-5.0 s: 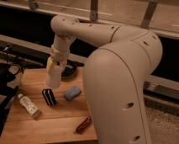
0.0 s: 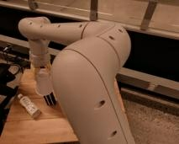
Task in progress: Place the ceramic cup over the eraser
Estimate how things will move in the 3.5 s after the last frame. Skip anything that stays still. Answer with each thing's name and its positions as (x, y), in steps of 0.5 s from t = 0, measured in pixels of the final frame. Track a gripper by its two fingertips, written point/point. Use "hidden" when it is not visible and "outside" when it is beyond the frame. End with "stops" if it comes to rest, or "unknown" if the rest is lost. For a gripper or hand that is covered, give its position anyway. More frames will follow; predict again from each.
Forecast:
white ceramic cup: (44, 82) (45, 83) (45, 83) (45, 84) (45, 84) (45, 83) (46, 84) (49, 94)
robot gripper: (36, 80)/(51, 78) (36, 80)/(51, 79) (37, 80)/(52, 79) (37, 80)/(52, 79) (37, 80)/(52, 79) (36, 80)/(51, 79) (38, 81)/(52, 79) (33, 83)/(57, 79)

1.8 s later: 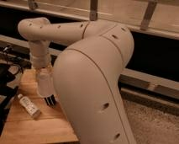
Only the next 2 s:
white ceramic cup: (45, 84) (45, 83) (45, 84) (48, 89) (50, 96)
robot gripper: (37, 80)/(52, 79) (37, 80)/(51, 79) (37, 81)/(51, 79) (35, 82)/(55, 79) (32, 83)/(58, 79)

